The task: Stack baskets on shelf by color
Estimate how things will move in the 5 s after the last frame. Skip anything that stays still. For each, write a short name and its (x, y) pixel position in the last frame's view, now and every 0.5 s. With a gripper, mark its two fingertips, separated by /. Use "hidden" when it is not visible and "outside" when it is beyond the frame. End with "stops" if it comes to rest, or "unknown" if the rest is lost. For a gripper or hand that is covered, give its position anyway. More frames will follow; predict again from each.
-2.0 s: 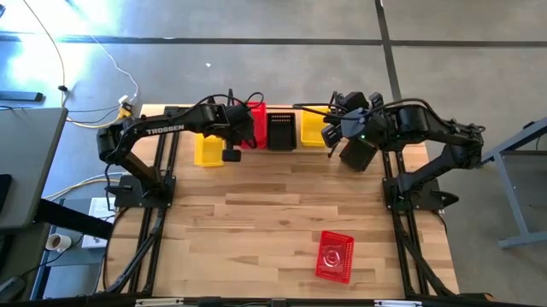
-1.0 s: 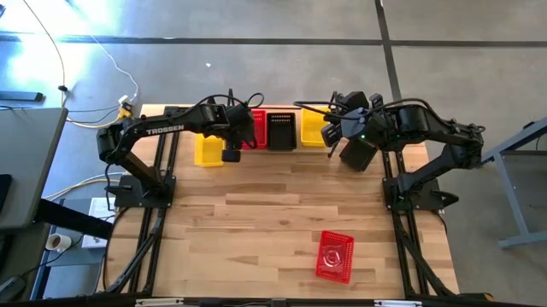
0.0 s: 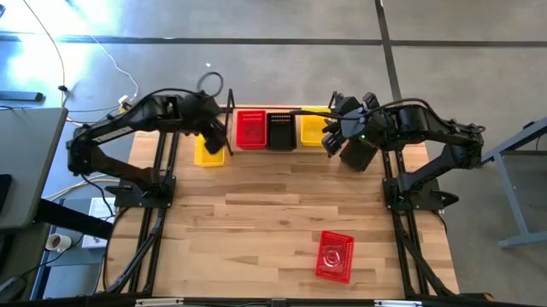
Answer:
yellow plastic basket: (209, 148) (209, 148) (209, 148) (209, 148) (209, 148) (210, 148) (213, 144) (217, 135) (220, 126) (239, 145) (255, 162)
robot's left gripper: (216, 122)/(221, 129) (195, 128)/(202, 131) (190, 148)/(198, 149) (191, 156)/(199, 156) (192, 159)/(200, 159) (195, 160)/(195, 160) (198, 163)/(198, 163) (185, 143)/(186, 143) (203, 136)/(203, 137) (222, 157)/(222, 157) (238, 174)/(238, 174)
robot's right gripper: (325, 120)/(334, 112) (325, 120)/(333, 112) (326, 120)/(333, 111) (325, 122)/(332, 113) (324, 123)/(332, 114) (323, 127)/(330, 118) (320, 140)/(325, 130) (309, 156)/(313, 146) (296, 188)/(297, 176) (282, 203)/(281, 191) (270, 212)/(266, 201)

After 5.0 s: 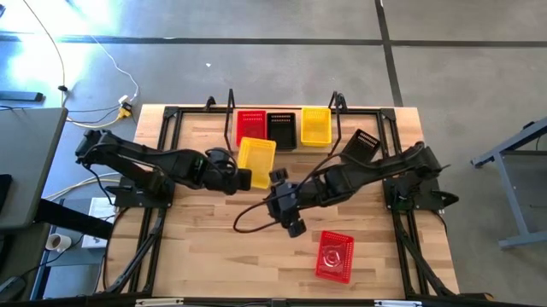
yellow plastic basket: (256, 163) (263, 165) (267, 167) (271, 169) (279, 173) (291, 169) (305, 152) (314, 128) (315, 118) stops
robot's left gripper: (239, 174)/(239, 174) (248, 179)/(249, 179) (255, 179)/(255, 179) (255, 174)/(257, 175) (254, 167)/(260, 171) (253, 147)/(258, 153) (251, 138)/(256, 144) (249, 131)/(254, 137) (249, 125)/(255, 130) stops
robot's right gripper: (269, 213)/(266, 201) (269, 200)/(266, 189) (274, 193)/(273, 185) (275, 188)/(274, 187) (281, 194)/(281, 194) (293, 196)/(293, 196) (303, 176)/(303, 176) (315, 148)/(315, 148) (317, 137)/(317, 137) stops

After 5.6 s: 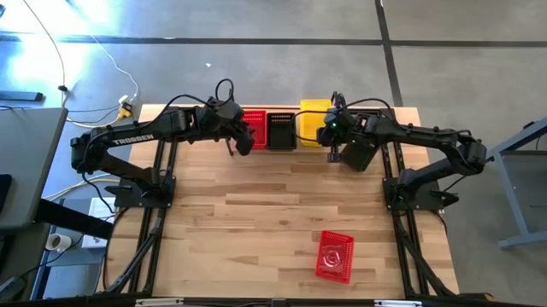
black plastic basket: (360, 150) (360, 150) (360, 150) (360, 150) (360, 150) (360, 150) (360, 150) (360, 150) (360, 152) (347, 164) (321, 152)
robot's left gripper: (249, 124)/(254, 130) (249, 124)/(254, 130) (250, 123)/(255, 128) (250, 119)/(256, 125) (253, 107)/(258, 113) (254, 110)/(259, 117) (252, 113)/(258, 120) (253, 113)/(258, 120) (252, 113)/(258, 119) (250, 115)/(256, 122) (245, 131)/(250, 137)
robot's right gripper: (320, 137)/(320, 137) (320, 139)/(320, 135) (319, 138)/(320, 132) (326, 145)/(328, 140) (345, 162)/(349, 158) (353, 168)/(357, 164) (353, 171)/(357, 167) (354, 172)/(358, 167) (356, 176)/(359, 172) (344, 183)/(344, 183) (315, 194)/(315, 194)

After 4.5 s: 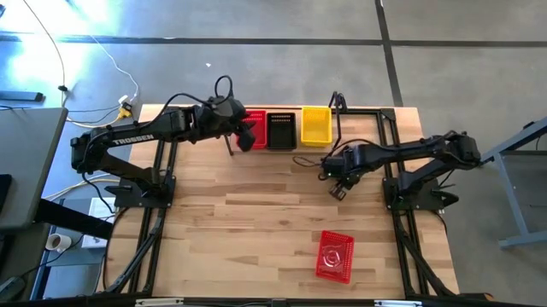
black plastic basket: (347, 164) (321, 152) (295, 141) (281, 123) (286, 97) (283, 122) (284, 130) stops
robot's left gripper: (250, 115)/(256, 122) (245, 131)/(250, 137) (234, 142)/(240, 147) stops
robot's right gripper: (344, 183)/(344, 183) (315, 194)/(315, 194) (294, 184)/(294, 184) (292, 144)/(292, 144) (295, 121)/(295, 121) (294, 138)/(294, 138) (292, 147)/(292, 147) (296, 143)/(296, 143) (295, 144)/(295, 144) (294, 143)/(294, 139) (293, 147)/(294, 142)

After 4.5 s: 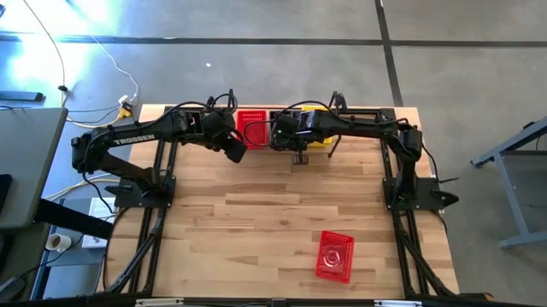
red plastic basket: (335, 257) (335, 257) (335, 257) (335, 257) (335, 257) (335, 257) (335, 257) (333, 255) (317, 240) (296, 202) (284, 167)
robot's left gripper: (232, 143)/(238, 147) (232, 143)/(238, 147) (234, 149)/(240, 154) (237, 158)/(241, 165) (237, 160)/(241, 166) (238, 162)/(242, 168) (238, 174)/(242, 180) (240, 181)/(243, 189) (257, 183)/(259, 190) (259, 180)/(260, 189) (262, 172)/(262, 182)
robot's right gripper: (294, 143)/(294, 139) (293, 147)/(294, 142) (307, 171)/(309, 166) (325, 189)/(328, 184) (350, 209)/(354, 206) (354, 234)/(359, 233) (352, 247)/(357, 246) (348, 245)/(352, 245) (328, 226)/(329, 226) (305, 184)/(305, 184) (300, 148)/(300, 148)

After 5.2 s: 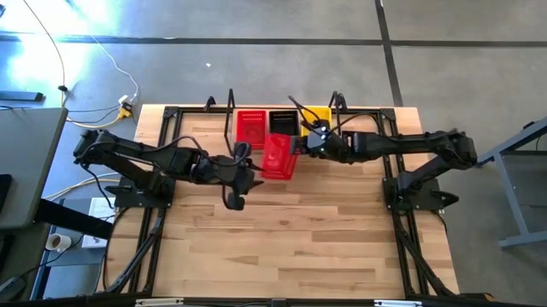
red plastic basket: (279, 157) (278, 158) (276, 158) (274, 159) (272, 159) (259, 142) (254, 131) (254, 126) stops
robot's left gripper: (265, 171)/(263, 181) (270, 175)/(268, 184) (269, 171)/(267, 178) (269, 181)/(269, 182) (269, 180)/(269, 180) (263, 163)/(263, 163) (257, 151)/(257, 151) (256, 142)/(256, 142) (253, 136)/(253, 136) (253, 140)/(253, 140) (255, 142)/(255, 142)
robot's right gripper: (295, 142)/(295, 142) (293, 142)/(293, 142) (289, 147)/(289, 147) (288, 149)/(289, 149) (287, 148)/(291, 148) (300, 125)/(306, 122) (321, 103)/(327, 99) (324, 99)/(330, 95) (326, 95)/(332, 92) stops

